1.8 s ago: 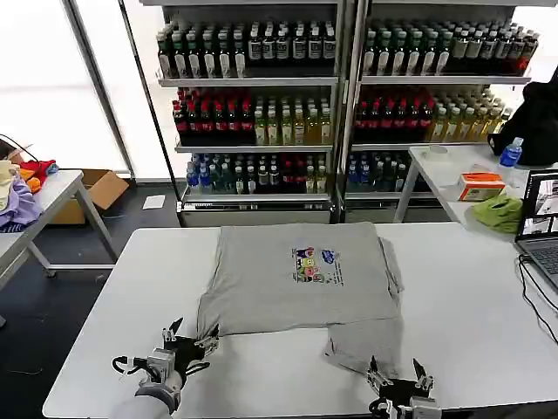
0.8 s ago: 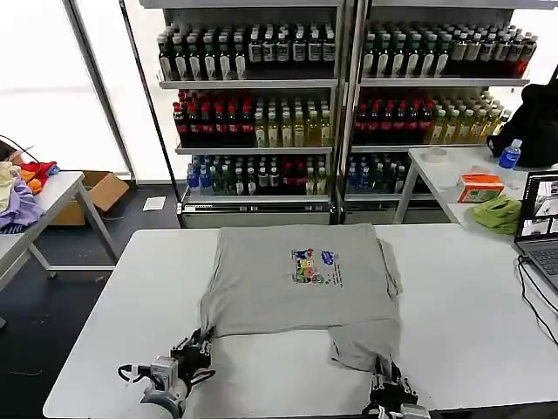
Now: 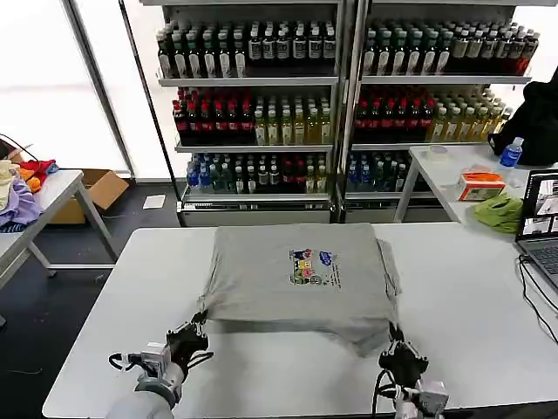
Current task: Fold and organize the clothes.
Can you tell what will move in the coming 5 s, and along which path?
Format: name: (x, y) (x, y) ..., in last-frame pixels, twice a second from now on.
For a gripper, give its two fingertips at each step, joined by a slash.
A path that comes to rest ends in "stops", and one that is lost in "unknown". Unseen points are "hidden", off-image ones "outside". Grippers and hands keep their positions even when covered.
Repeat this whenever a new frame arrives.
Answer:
gray printed shirt: (303, 278) (302, 268) (300, 258) (300, 257) (299, 257) (298, 257) (298, 257) (298, 257) (298, 257) (297, 259) (303, 270)
robot's left gripper: (206, 311)/(206, 311) (208, 278)/(208, 278) (212, 257)/(212, 257) (201, 255)/(226, 255) (192, 259)/(218, 259) (189, 262)/(216, 263) (190, 267)/(217, 269) (197, 271)/(223, 274) (210, 280)/(210, 280) (206, 287)/(207, 287) (199, 296)/(200, 296)
robot's right gripper: (392, 312)/(392, 312) (385, 266)/(385, 266) (364, 240)/(364, 240) (343, 241)/(370, 239) (350, 244)/(377, 246) (373, 257)/(402, 261) (383, 267)/(413, 271) (376, 276)/(404, 278) (383, 285)/(383, 285) (387, 292)/(387, 292) (403, 294)/(403, 294)

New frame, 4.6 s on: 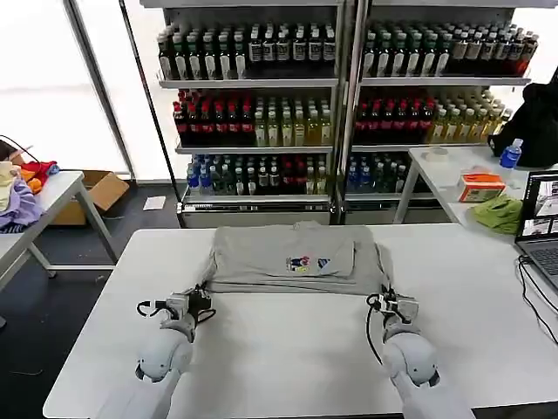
gray printed shirt: (297, 260) (304, 272) (309, 300) (313, 323) (315, 333) (314, 334) stops
robot's left gripper: (205, 288)/(205, 288) (198, 298)/(198, 298) (207, 332)/(207, 332) (202, 368)/(202, 369) (188, 376)/(222, 383) (188, 351)/(223, 358) (197, 303)/(228, 310) (206, 270)/(233, 277) (206, 270)/(232, 275) (205, 275)/(230, 280) (220, 282)/(220, 283)
robot's right gripper: (389, 293)/(389, 293) (406, 296)/(406, 296) (417, 336)/(417, 336) (427, 360)/(430, 360) (417, 361)/(455, 364) (413, 331)/(451, 333) (389, 279)/(421, 279) (373, 246)/(401, 244) (365, 237)/(391, 235) (357, 248)/(381, 246) (368, 256)/(368, 256)

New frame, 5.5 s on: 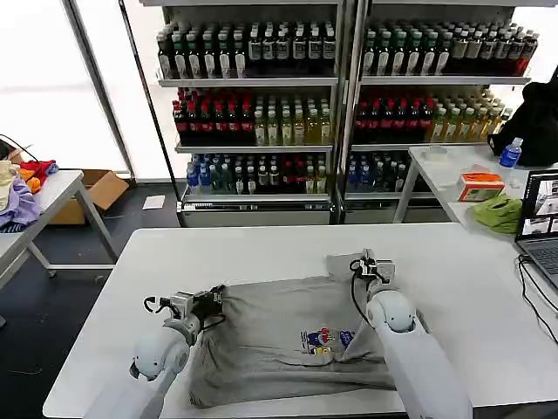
gray printed shirt: (310, 337) (310, 337) (309, 336) (310, 340) (312, 348) (314, 357) (314, 358) (314, 358) (314, 358) (314, 358) (306, 356)
robot's left gripper: (223, 288)/(223, 288) (222, 281)/(222, 281) (221, 272)/(221, 272) (219, 282)/(220, 282) (224, 305)/(224, 305) (224, 320)/(225, 320) (224, 327)/(224, 327) (207, 320)/(236, 332) (195, 314)/(226, 323) (200, 328)/(230, 332) (215, 339)/(215, 339)
robot's right gripper: (368, 263)/(368, 263) (366, 255)/(366, 255) (376, 246)/(376, 246) (395, 263)/(395, 263) (414, 294)/(414, 294) (412, 319)/(412, 319) (413, 333)/(413, 333) (399, 335)/(433, 336) (420, 308)/(457, 312) (423, 297)/(460, 302) (422, 294)/(459, 299)

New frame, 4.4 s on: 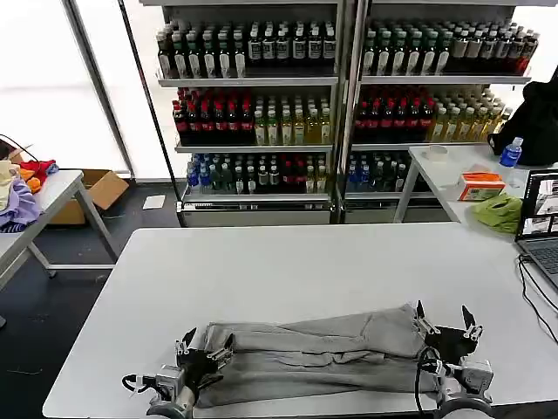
gray printed shirt: (314, 358) (314, 358) (273, 348) (231, 339) (162, 324) (174, 325) (185, 326) (189, 326) stops
robot's left gripper: (199, 326)/(230, 330) (214, 337)/(214, 338) (217, 342)/(217, 342) (170, 320)/(170, 320) (53, 279)/(53, 279) (105, 283)/(105, 283) (178, 295)/(178, 295) (212, 294)/(212, 294) (222, 298)/(236, 302) (238, 297)/(252, 300) (208, 274)/(236, 271)
robot's right gripper: (423, 299)/(460, 303) (421, 295)/(458, 299) (423, 292)/(460, 297) (418, 286)/(454, 290) (412, 282)/(448, 287) (419, 292)/(456, 298) (425, 304)/(463, 311) (429, 313)/(467, 322) (429, 316)/(467, 325) (428, 316)/(466, 324) (420, 312)/(457, 319)

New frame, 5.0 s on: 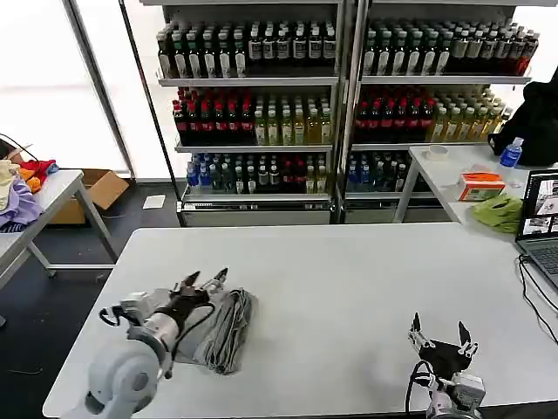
gray printed shirt: (190, 327) (190, 327) (190, 327) (190, 327) (189, 326) (187, 326) (136, 318) (108, 308) (171, 310) (219, 308) (239, 308)
robot's left gripper: (208, 274)/(236, 271) (160, 282)/(189, 278) (140, 293)/(170, 290) (140, 305)/(169, 302) (156, 313)/(156, 313) (156, 316)/(156, 316) (112, 300)/(112, 300) (70, 274)/(70, 274) (181, 289)/(181, 289) (247, 288)/(274, 297) (273, 272)/(302, 278)
robot's right gripper: (420, 312)/(457, 319) (410, 304)/(446, 310) (406, 302)/(441, 307) (408, 301)/(443, 306) (407, 300)/(443, 304) (410, 295)/(446, 300) (405, 291)/(440, 296) (404, 288)/(439, 293) (404, 298)/(439, 302) (395, 300)/(430, 304) (373, 301)/(406, 304)

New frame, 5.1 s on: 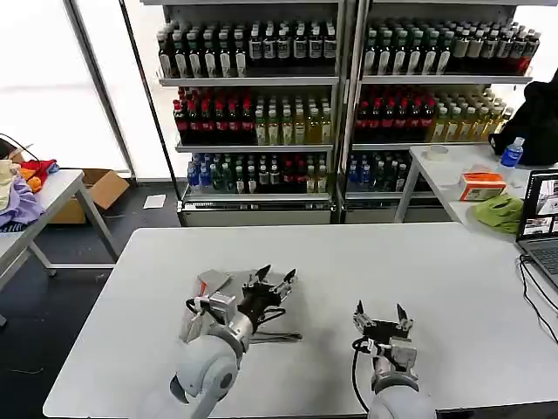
gray printed shirt: (242, 308) (242, 308) (243, 309) (244, 309) (248, 310) (269, 313) (307, 316) (318, 315) (323, 315) stops
robot's left gripper: (272, 268)/(301, 274) (219, 261)/(248, 264) (184, 267)/(214, 268) (176, 274)/(207, 275) (175, 281)/(205, 281) (179, 284)/(209, 283) (183, 279)/(213, 279) (176, 272)/(207, 272) (178, 276)/(209, 276) (178, 279)/(209, 279) (179, 280)/(210, 281)
robot's right gripper: (366, 299)/(398, 302) (322, 293)/(351, 295) (283, 301)/(310, 302) (280, 320)/(301, 321) (298, 322)/(298, 322) (315, 317)/(315, 317) (349, 312)/(375, 319) (385, 293)/(416, 298) (352, 283)/(383, 285) (343, 299)/(372, 300) (343, 319)/(373, 320)

